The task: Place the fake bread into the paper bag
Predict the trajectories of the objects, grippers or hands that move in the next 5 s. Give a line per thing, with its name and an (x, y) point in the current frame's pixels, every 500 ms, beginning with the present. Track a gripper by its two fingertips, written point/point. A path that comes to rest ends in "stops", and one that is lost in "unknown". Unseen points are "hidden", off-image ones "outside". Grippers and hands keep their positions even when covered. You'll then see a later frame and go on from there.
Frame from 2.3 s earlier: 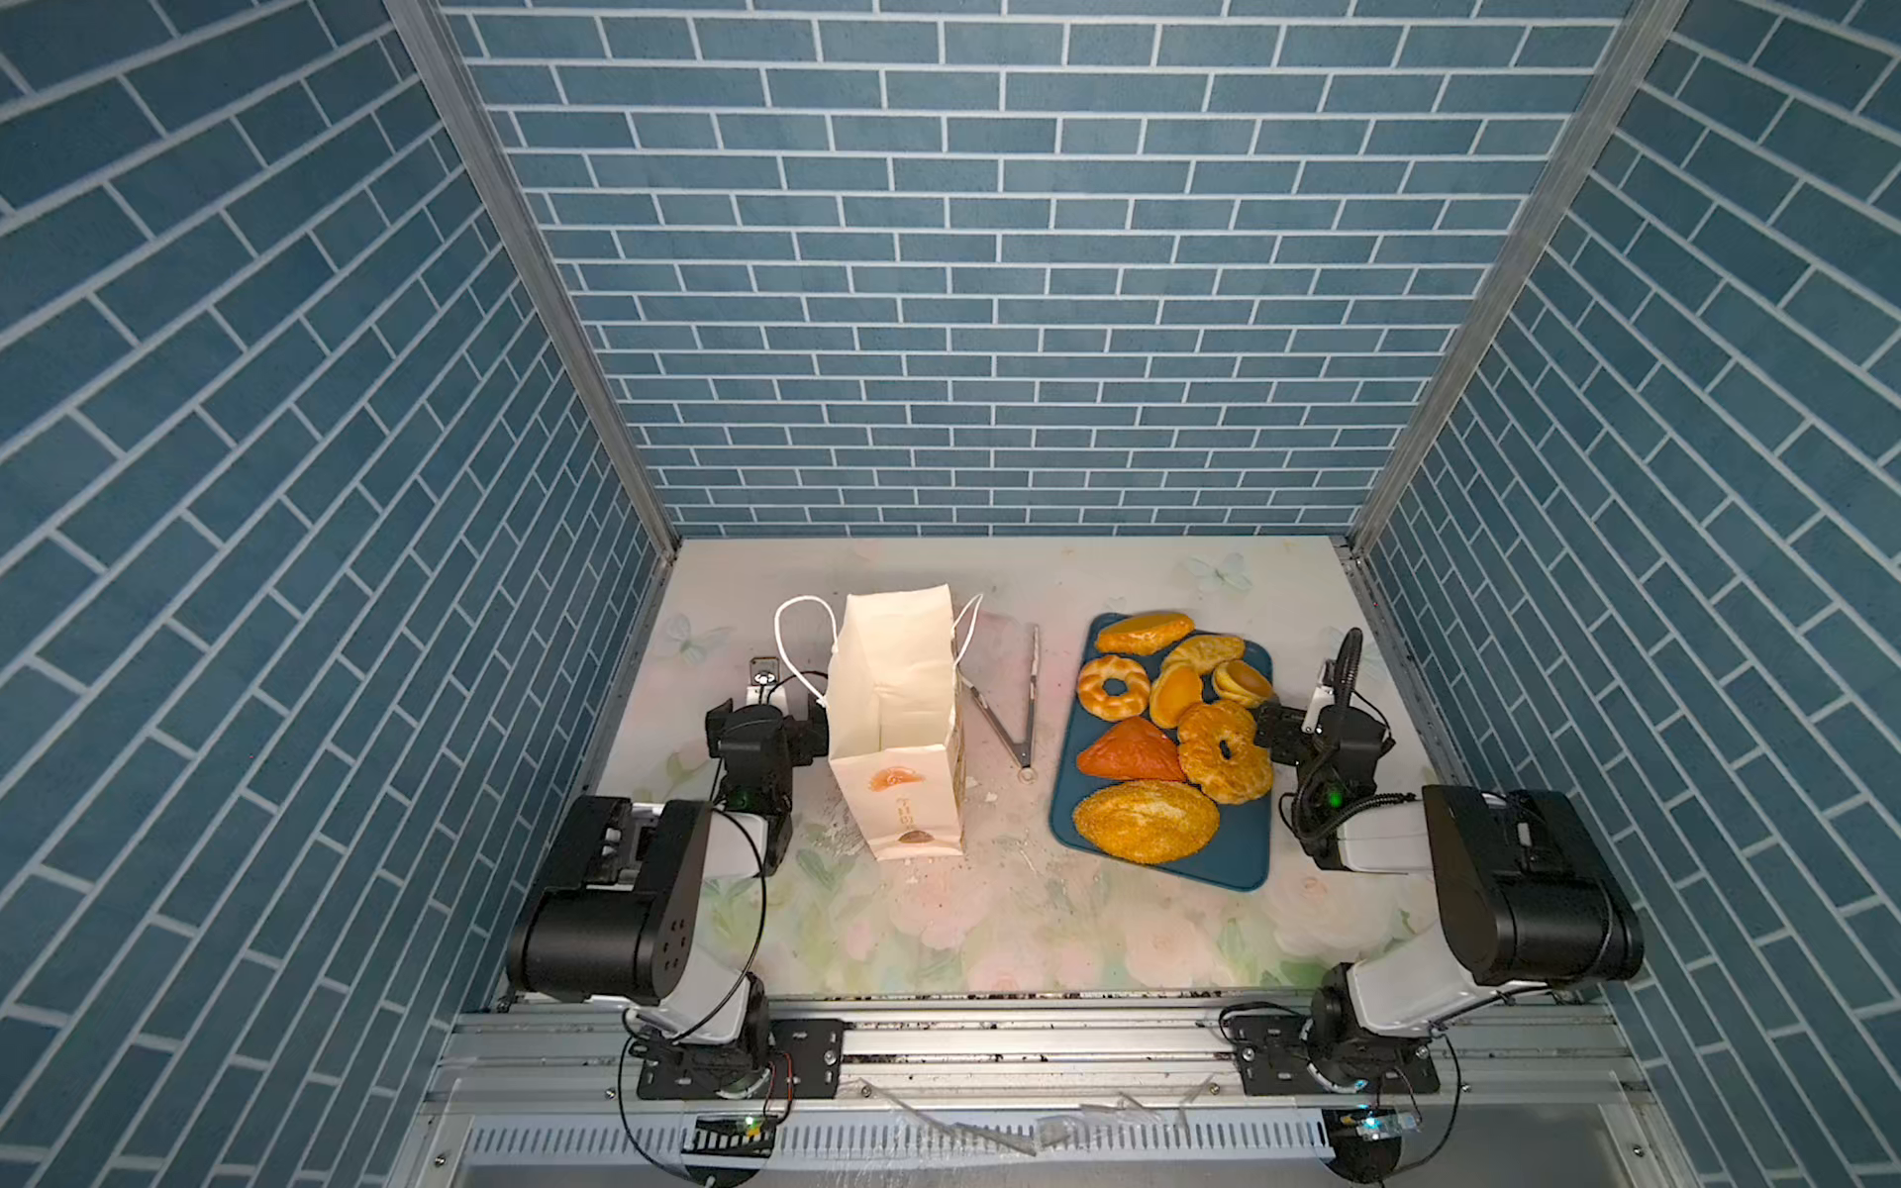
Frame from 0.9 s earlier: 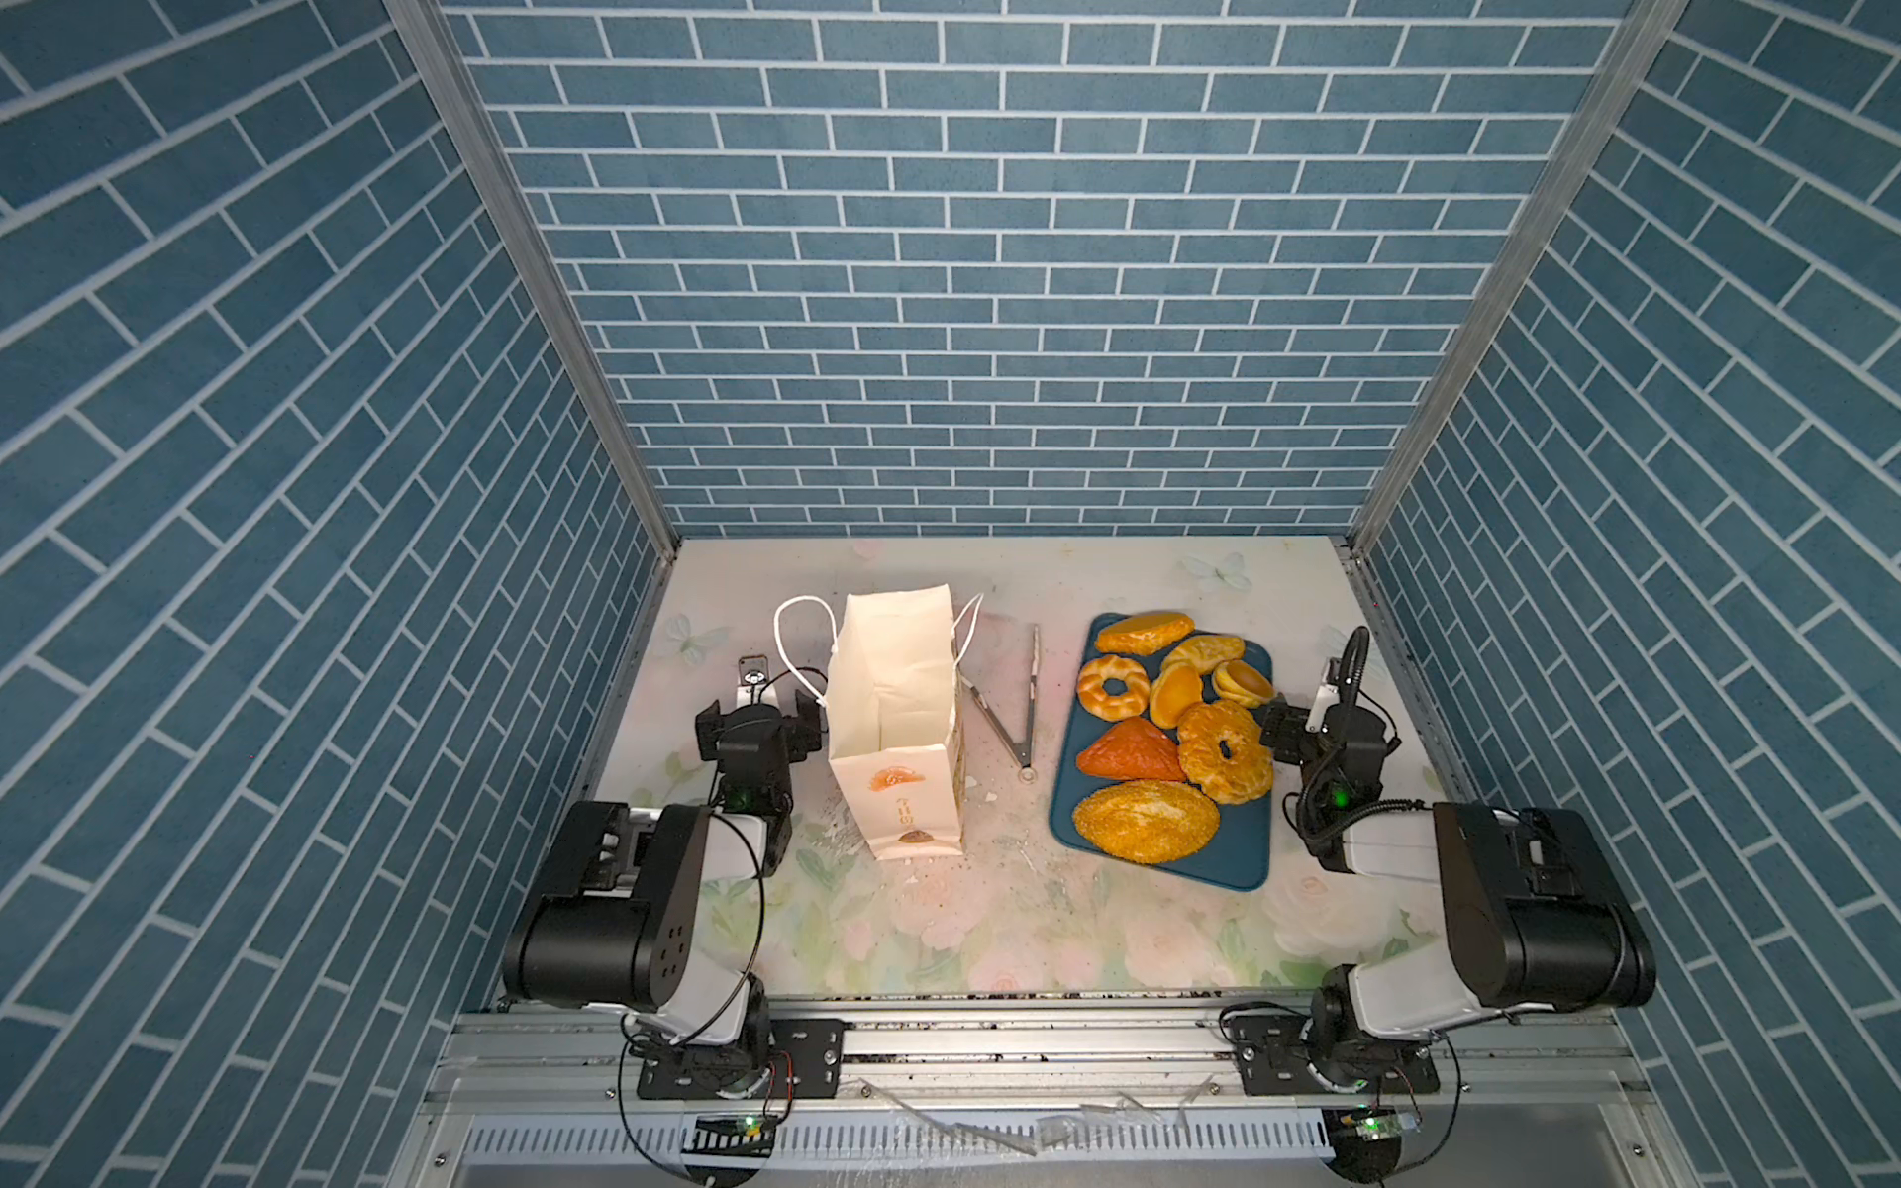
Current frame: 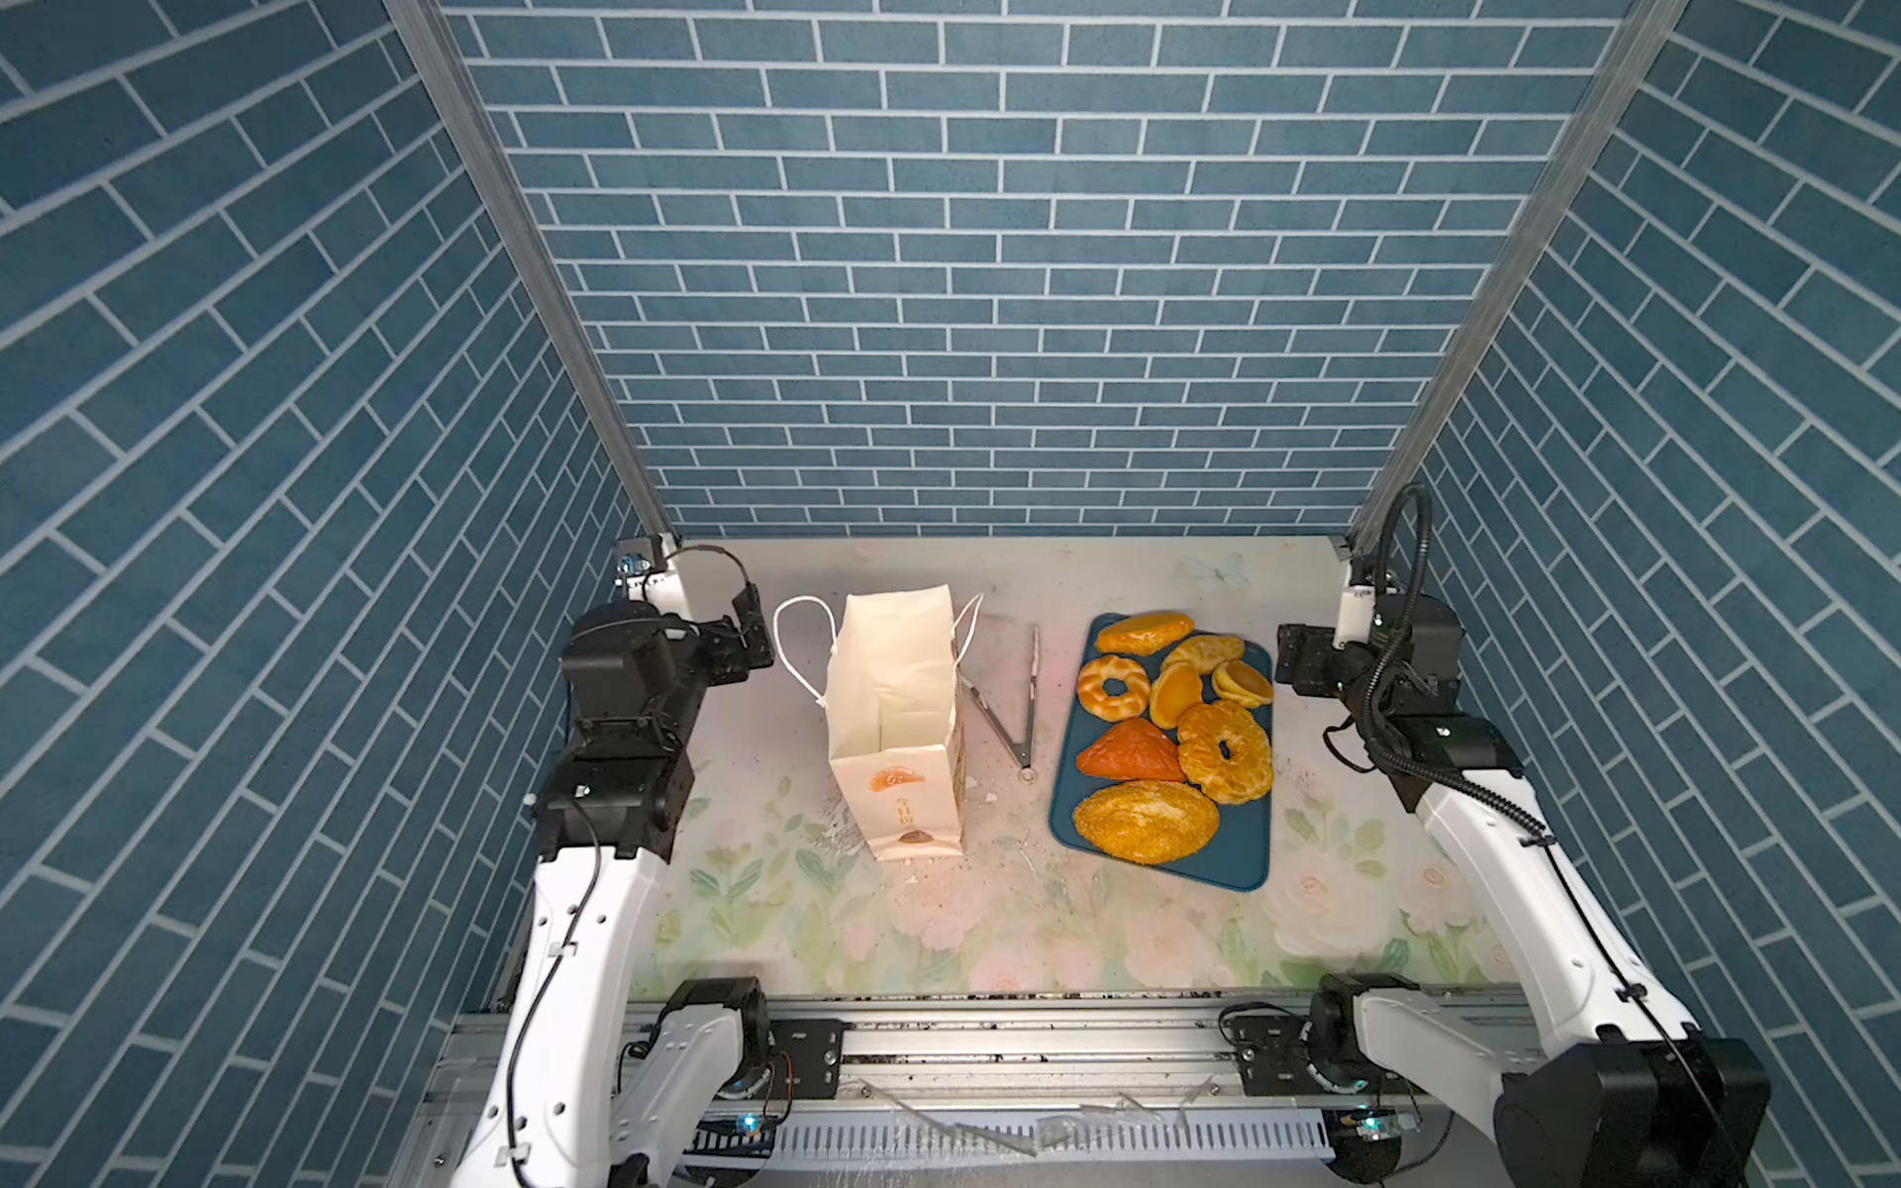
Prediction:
white paper bag: (897, 722) (897, 722) (897, 722) (899, 722) (899, 718) (881, 702) stops
robot's left gripper: (660, 603)/(752, 590) (731, 619)/(810, 614) (759, 597)/(836, 597) (780, 608)/(820, 608) (795, 620)/(795, 620) (770, 618)/(770, 618) (738, 620)/(789, 604) (737, 637)/(801, 622) (729, 638)/(797, 624) stops
robot's right gripper: (1280, 630)/(1349, 635) (1194, 625)/(1256, 619) (1105, 611)/(1158, 598) (1031, 623)/(1073, 606) (956, 616)/(992, 600) (977, 606)/(1020, 590) (1021, 667)/(1068, 648) (1017, 700)/(1065, 680) (994, 725)/(1048, 703) (991, 741)/(1040, 719) (1000, 723)/(1042, 707)

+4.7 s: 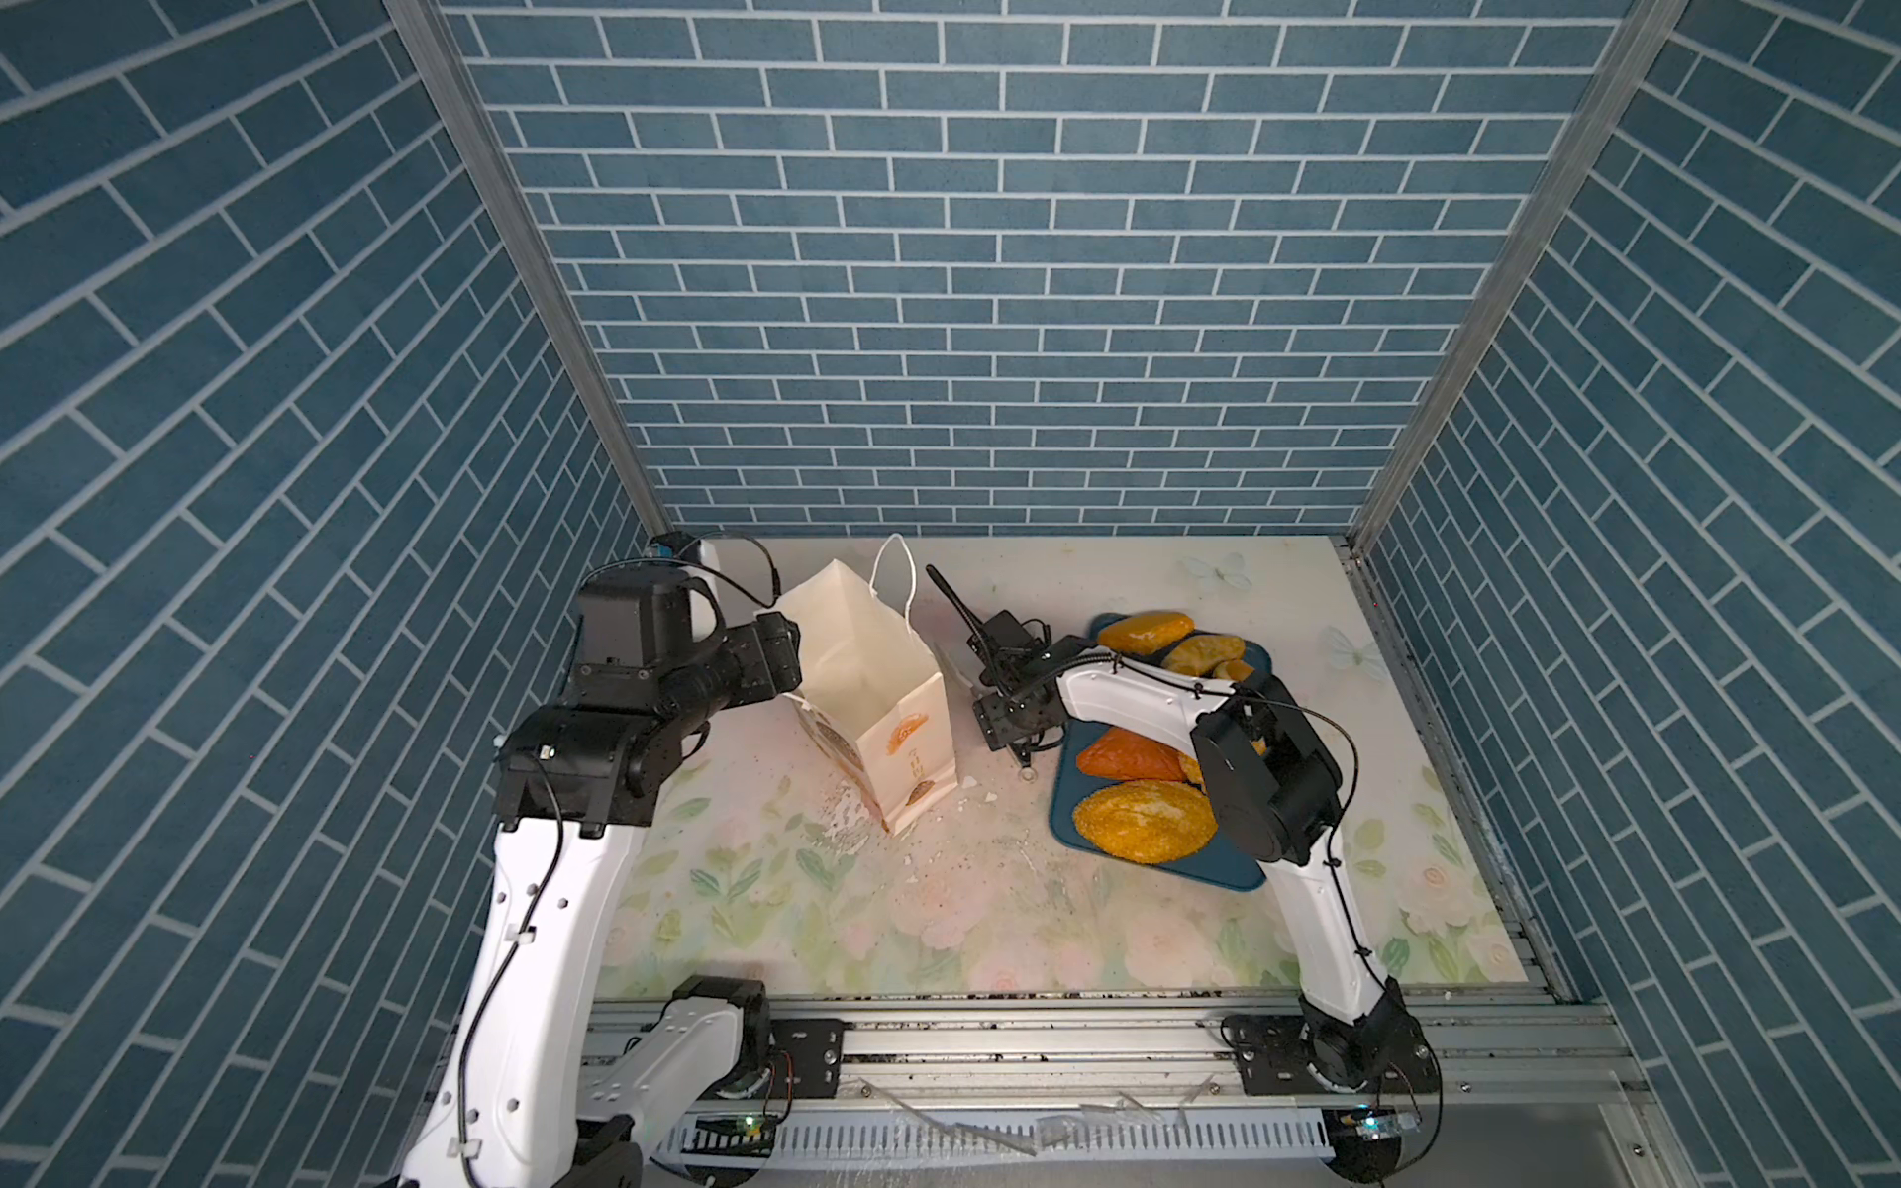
metal tongs with white tips: (1007, 689) (1007, 683) (1016, 672) (1025, 661) (1034, 650) (1029, 656) (1025, 662) (1082, 628) (1144, 639) (1210, 679) (1226, 691)
robot's right gripper: (990, 731)/(1036, 711) (1001, 721)/(1045, 705) (999, 722)/(1043, 709) (1014, 724)/(1044, 714) (1023, 669)/(1053, 657) (1021, 684)/(1050, 672) (1020, 687)/(1051, 674) (1051, 650)/(1083, 638) (1159, 670)/(1196, 661) (1227, 710)/(1268, 702) (1245, 722)/(1285, 717)

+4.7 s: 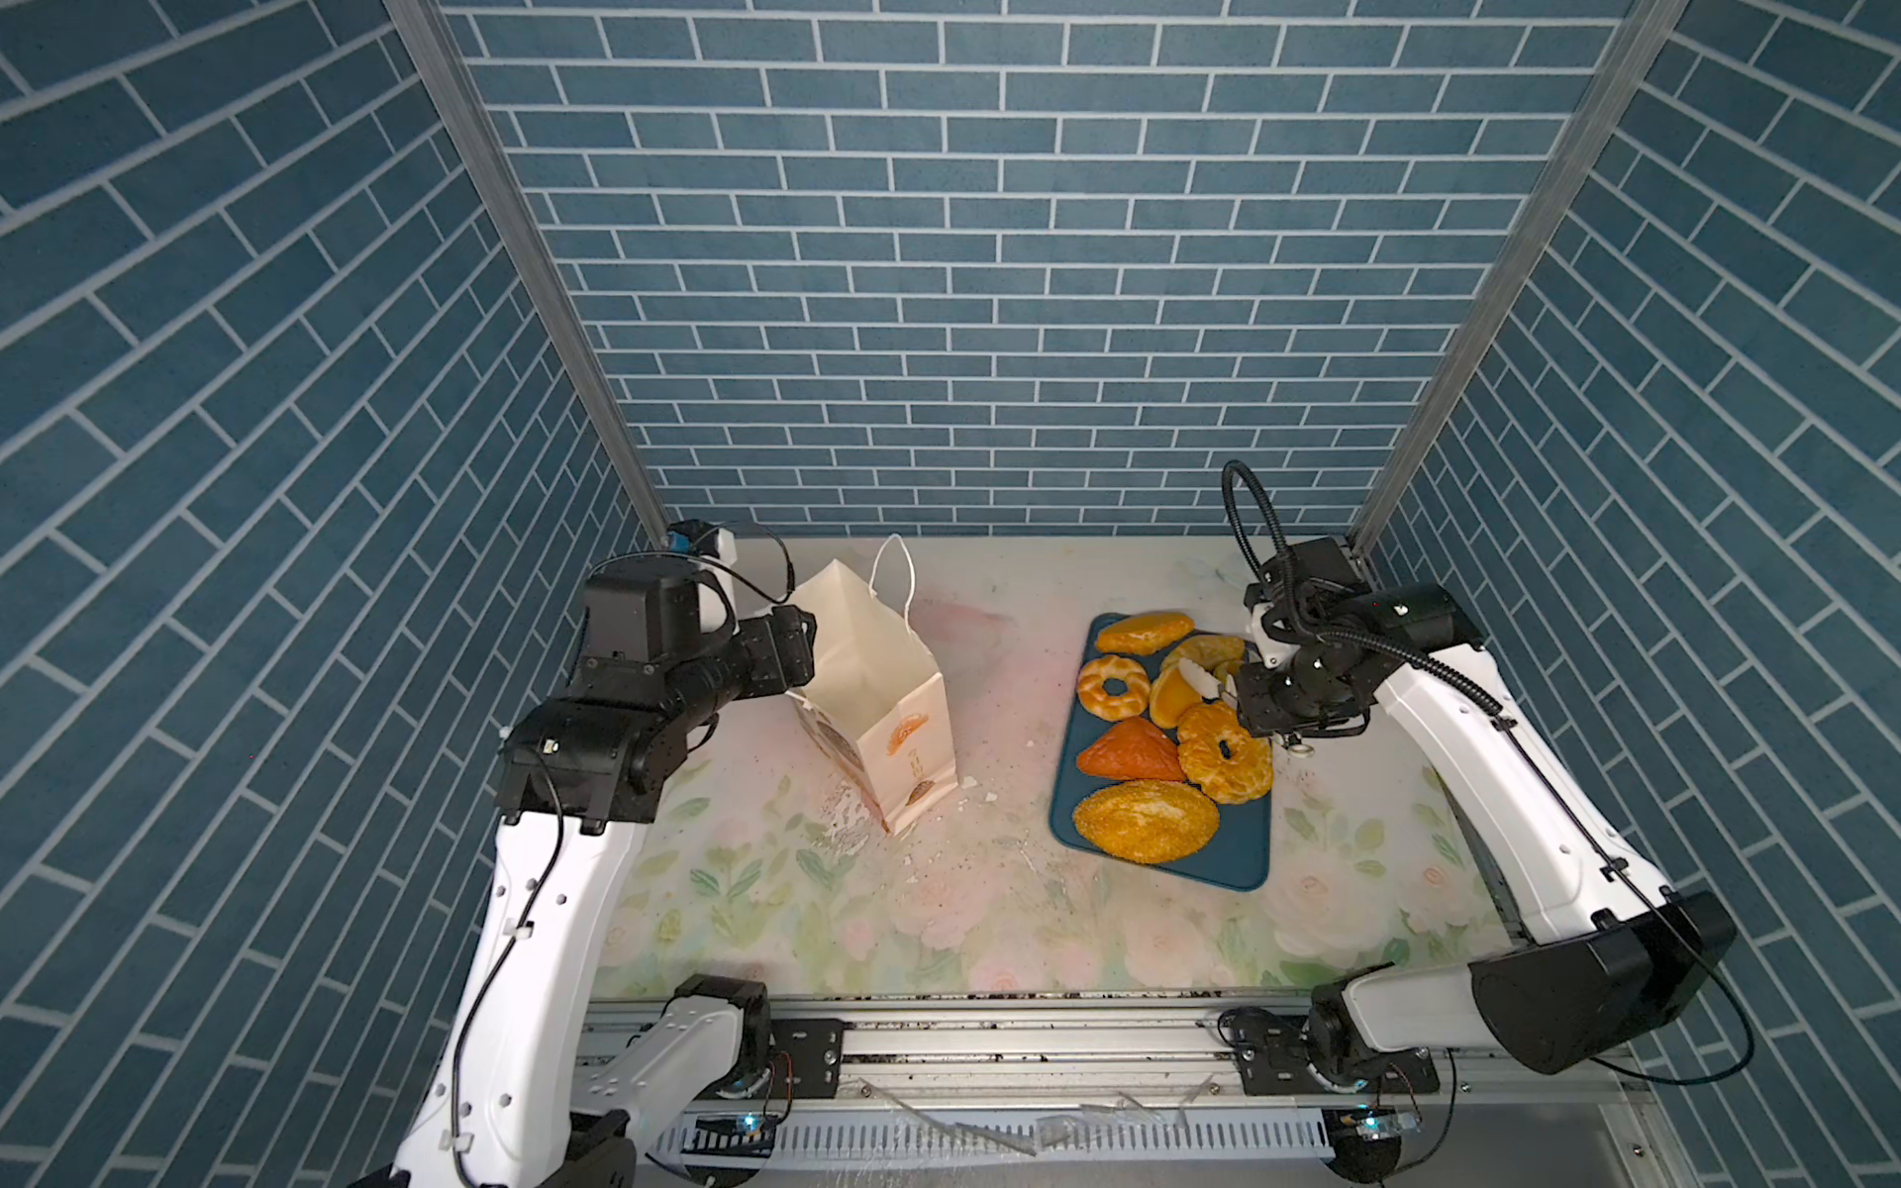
metal tongs with white tips: (1236, 695) (1219, 688) (1203, 681) (1198, 689) (1197, 695) (1198, 695) (1200, 684) (1202, 657) (1203, 630) (1105, 558) (1031, 525)
small ridged yellow bread roll: (1176, 695) (1176, 695) (1176, 695) (1176, 695) (1175, 694) (1172, 691) (1168, 676) (1163, 644) (1158, 612) (1049, 541) (962, 509)
robot's left gripper: (743, 631)/(812, 621) (748, 632)/(817, 623) (747, 632)/(817, 623) (747, 632)/(818, 623) (743, 634)/(815, 624) (741, 636)/(813, 626) (741, 641)/(813, 631) (695, 644)/(777, 634) (704, 661)/(786, 647) (739, 668)/(796, 653) (760, 657)/(780, 651)
robot's right gripper: (1242, 719)/(1283, 713) (1236, 722)/(1276, 717) (1204, 704)/(1241, 700) (1189, 711)/(1222, 708) (1193, 721)/(1215, 719) (1198, 715)/(1217, 714) (1207, 716)/(1226, 714) (1217, 690)/(1235, 688) (1207, 661)/(1225, 658) (1124, 599)/(1139, 591) (1069, 559)/(1083, 546)

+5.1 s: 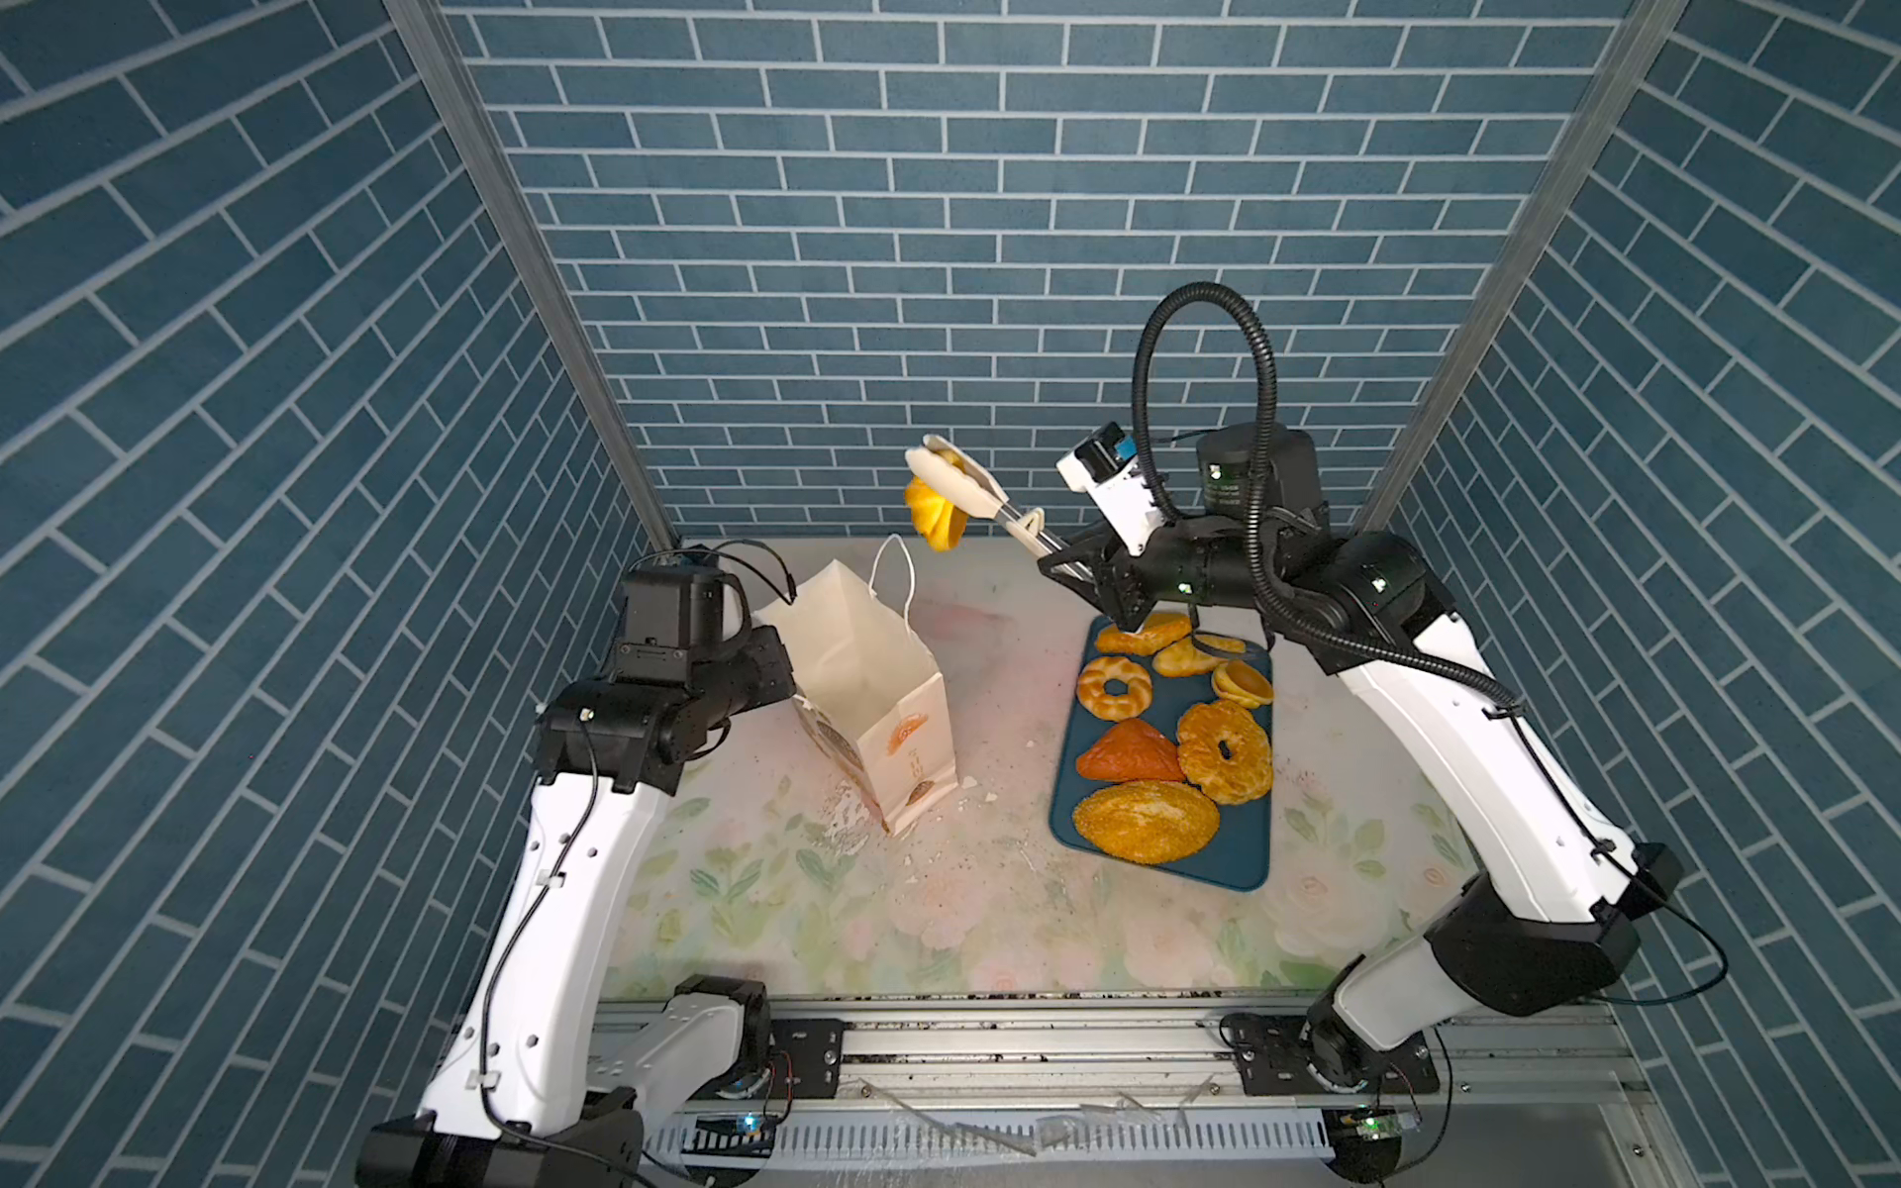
metal tongs with white tips: (1010, 517) (936, 593) (902, 631) (907, 646) (906, 647) (915, 624) (991, 567) (1098, 541) (1154, 585) (1207, 627) (1224, 624)
small ridged yellow bread roll: (939, 502) (875, 594) (853, 639) (878, 652) (882, 651) (871, 691) (869, 719) stops
robot's right gripper: (1040, 566)/(1053, 551) (979, 633)/(989, 617) (946, 664)/(955, 647) (950, 676)/(965, 648) (949, 677)/(966, 646) (954, 656)/(972, 623) (1003, 604)/(1025, 574) (1134, 562)/(1165, 546) (1185, 622)/(1214, 616) (1196, 648)/(1225, 644) (1210, 650)/(1238, 650)

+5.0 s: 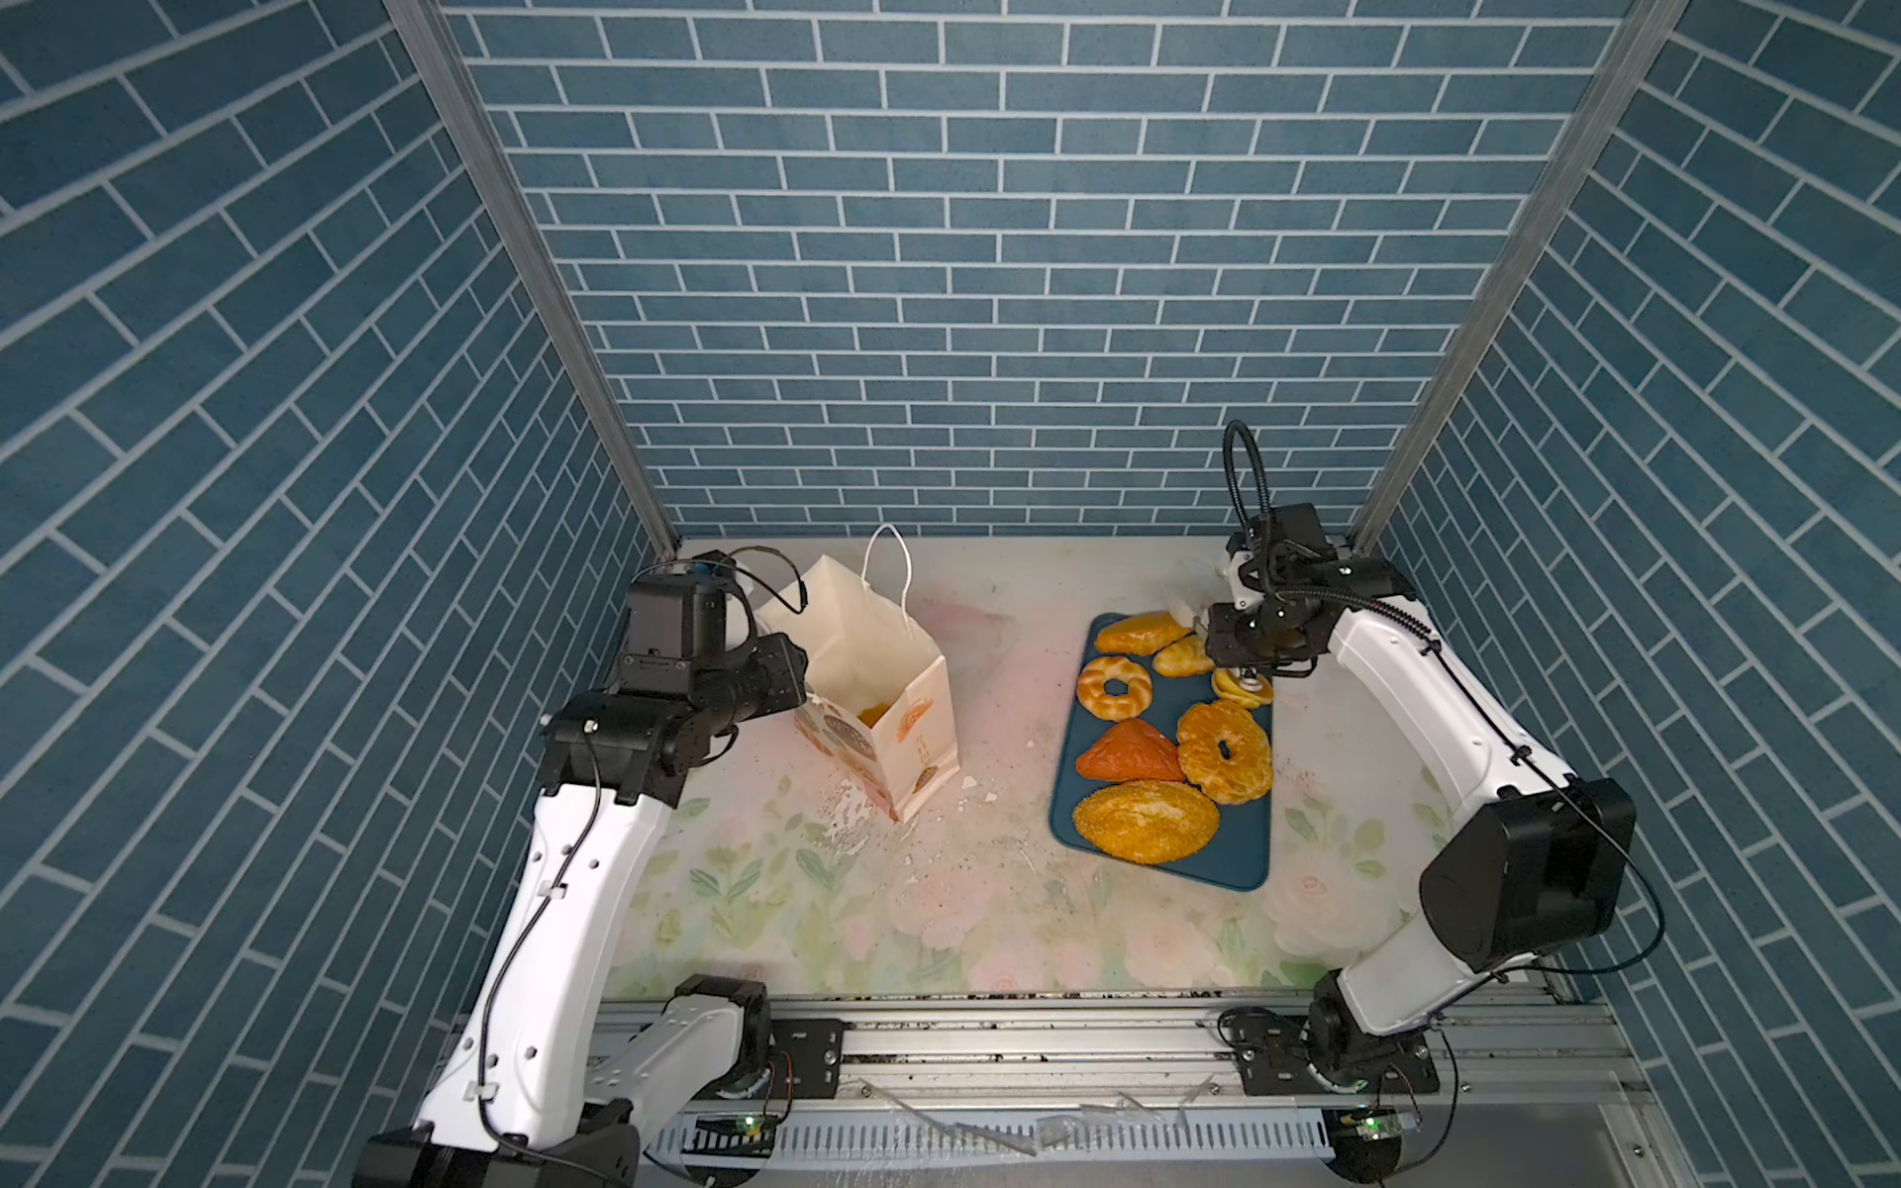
oblong orange bread loaf: (1144, 633) (1144, 633) (1144, 633) (1144, 633) (1142, 633) (1137, 633) (1139, 630) (1145, 626) (1155, 624) (1161, 615) (1158, 586)
robot's right gripper: (1209, 649)/(1237, 649) (1218, 652)/(1245, 655) (1214, 654)/(1240, 658) (1207, 648)/(1234, 653) (1195, 652)/(1222, 658) (1185, 661)/(1203, 665) (1189, 666)/(1205, 670) (1196, 666)/(1212, 669) (1214, 663)/(1230, 666) (1217, 648)/(1234, 652) (1224, 644)/(1241, 648)

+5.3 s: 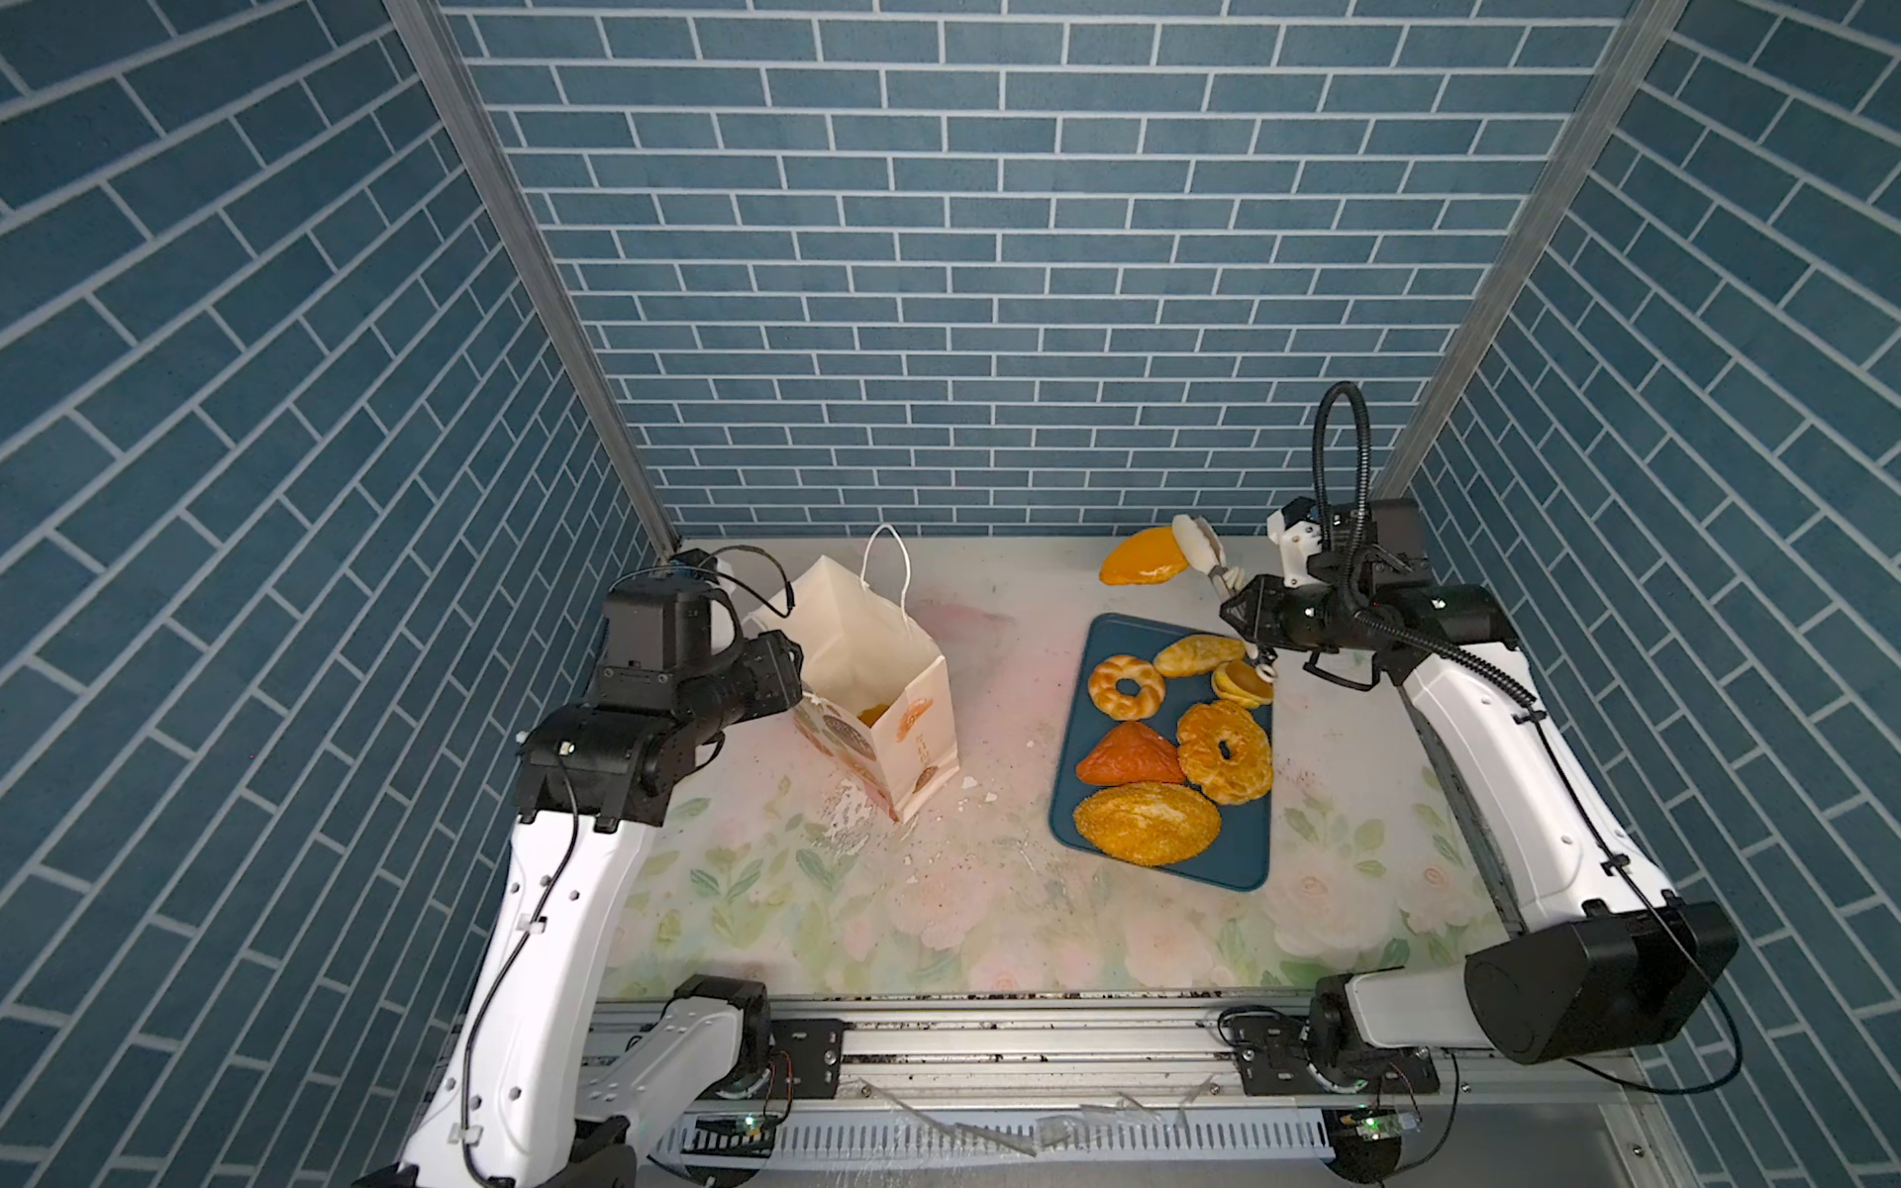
metal tongs with white tips: (1224, 582) (1146, 520) (1052, 527) (970, 567) (927, 593) (924, 598) (948, 572) (1038, 539) (1149, 548) (1177, 617) (1191, 665)
oblong orange bread loaf: (1152, 555) (1051, 496) (945, 514) (874, 571) (850, 605) (862, 663) (885, 729) stops
robot's left gripper: (754, 663)/(799, 651) (700, 661)/(767, 646) (710, 666)/(771, 651) (748, 659)/(773, 653) (771, 654)/(776, 653) (778, 652)/(783, 650) stops
robot's right gripper: (1222, 611)/(1238, 614) (1158, 565)/(1173, 561) (1073, 562)/(1087, 549) (996, 609)/(1007, 591) (958, 626)/(969, 608) (955, 639)/(970, 611) (980, 617)/(997, 588) (1075, 557)/(1096, 535) (1185, 600)/(1209, 591) (1200, 662)/(1224, 657) (1189, 690)/(1212, 685)

